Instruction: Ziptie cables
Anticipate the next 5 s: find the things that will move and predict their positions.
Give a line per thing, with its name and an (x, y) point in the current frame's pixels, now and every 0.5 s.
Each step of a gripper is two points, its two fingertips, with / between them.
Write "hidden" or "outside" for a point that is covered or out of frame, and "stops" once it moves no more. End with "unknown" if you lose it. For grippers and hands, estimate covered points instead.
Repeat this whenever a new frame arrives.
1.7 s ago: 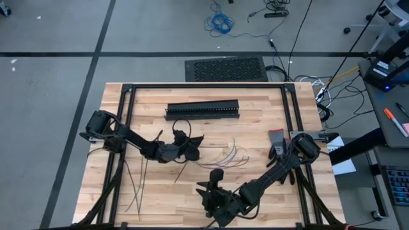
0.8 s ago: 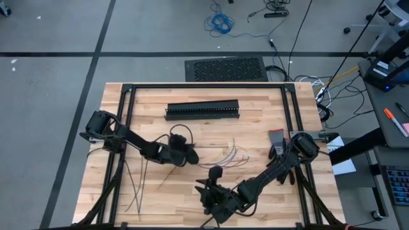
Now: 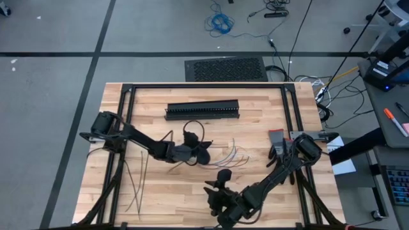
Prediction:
black zip tie: (190, 158) (189, 164) (188, 168) (188, 168) (188, 168) (188, 167) (188, 168) (191, 168) (194, 170) (190, 171) (186, 172)
robot's left gripper: (211, 142)/(211, 142) (202, 141)/(202, 141) (202, 141)/(202, 141) (202, 141)/(202, 141) (202, 141)/(202, 141) (202, 141)/(202, 141) (202, 142)/(202, 142) (202, 142)/(202, 142) (203, 145)/(203, 145) (206, 148)/(206, 148) (206, 149)/(206, 149)
robot's right gripper: (204, 186)/(205, 181) (195, 188)/(195, 183) (185, 193)/(183, 188) (182, 195)/(180, 190) (177, 196)/(175, 191) (178, 190)/(177, 185) (179, 190)/(179, 190) (197, 192)/(197, 192) (211, 187)/(211, 187) (215, 186)/(215, 186) (216, 191)/(216, 190)

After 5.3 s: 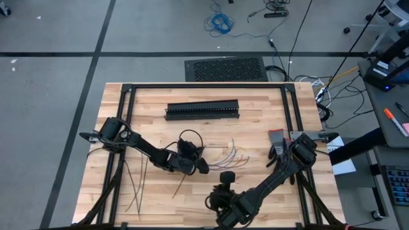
black zip tie: (186, 174) (187, 174) (182, 174) (180, 169) (179, 165) (187, 164) (191, 164) (194, 164) (199, 166) stops
robot's left gripper: (204, 148)/(204, 148) (199, 143)/(199, 143) (193, 143)/(193, 143) (193, 142)/(193, 142) (201, 144)/(201, 144) (205, 139)/(205, 139) (205, 137)/(205, 137) (206, 137)/(206, 137) (207, 142)/(207, 142) (204, 144)/(204, 144) (196, 141)/(196, 141)
robot's right gripper: (213, 188)/(214, 185) (188, 190)/(189, 188) (189, 190)/(190, 187) (185, 198)/(184, 192) (180, 201)/(180, 195) (179, 183)/(180, 179) (179, 179)/(179, 179) (187, 181)/(187, 181) (210, 187)/(210, 187) (213, 186)/(213, 186) (209, 182)/(209, 182)

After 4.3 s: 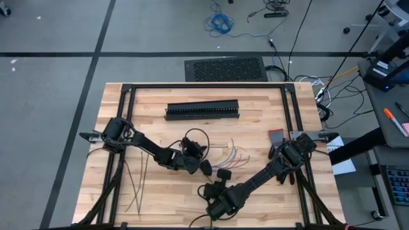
black zip tie: (201, 168) (201, 168) (200, 168) (199, 168) (196, 169) (193, 168) (193, 168) (196, 171) (196, 172) stops
robot's left gripper: (207, 146)/(207, 146) (199, 140)/(199, 140) (191, 144)/(191, 144) (187, 154)/(187, 154) (181, 160)/(181, 160) (180, 160)/(180, 160) (170, 150)/(170, 150) (175, 154)/(175, 154) (180, 154)/(180, 154) (174, 152)/(174, 152) (172, 154)/(172, 154)
robot's right gripper: (214, 186)/(214, 186) (210, 184)/(210, 184) (210, 182)/(210, 182) (212, 180)/(212, 180) (213, 179)/(213, 179) (213, 178)/(213, 178) (216, 174)/(216, 174) (219, 180)/(219, 180) stops

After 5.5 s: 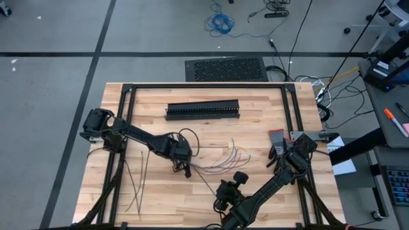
robot's left gripper: (179, 152)/(179, 152) (195, 148)/(195, 148) (187, 148)/(187, 148) (187, 150)/(187, 150) (185, 147)/(185, 148) (184, 139)/(186, 145) (184, 136)/(186, 143) (183, 132)/(186, 139) (183, 132)/(186, 138) (182, 131)/(185, 137) (182, 135)/(184, 143)
robot's right gripper: (222, 179)/(222, 179) (221, 178)/(221, 178) (214, 150)/(217, 147) (210, 145)/(212, 143) (208, 140)/(209, 139) (204, 144)/(209, 141) (199, 147)/(203, 144) (202, 144)/(203, 143) (202, 143)/(202, 143) (200, 140)/(200, 140) (193, 142)/(193, 142)

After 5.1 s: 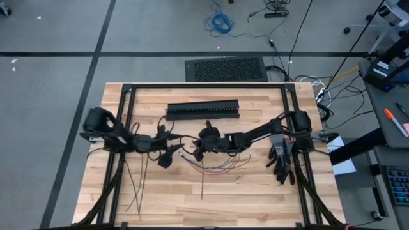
robot's left gripper: (183, 137)/(185, 145) (191, 143)/(192, 151) (196, 145)/(196, 153) (196, 147)/(196, 150) (196, 147)/(196, 149) (196, 148)/(196, 148) (195, 148)/(195, 148) (197, 151)/(197, 151) stops
robot's right gripper: (193, 142)/(193, 142) (192, 143)/(192, 143) (191, 143)/(191, 143) (191, 142)/(191, 142) (191, 143)/(191, 143) (192, 145)/(192, 145) (194, 149)/(196, 146) (203, 160)/(205, 155) (219, 189)/(220, 184) (214, 202)/(214, 197) (214, 197)/(214, 192)

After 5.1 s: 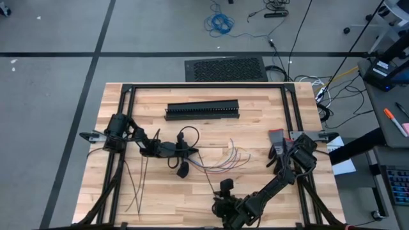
robot's right gripper: (215, 197)/(215, 192) (221, 208)/(221, 203) (215, 203)/(215, 198) (217, 192)/(217, 188) (218, 195)/(218, 191) (216, 204)/(215, 199) (216, 193)/(216, 188) (224, 188)/(225, 184) (225, 191)/(226, 186) (229, 198)/(229, 194) (222, 203)/(223, 198)

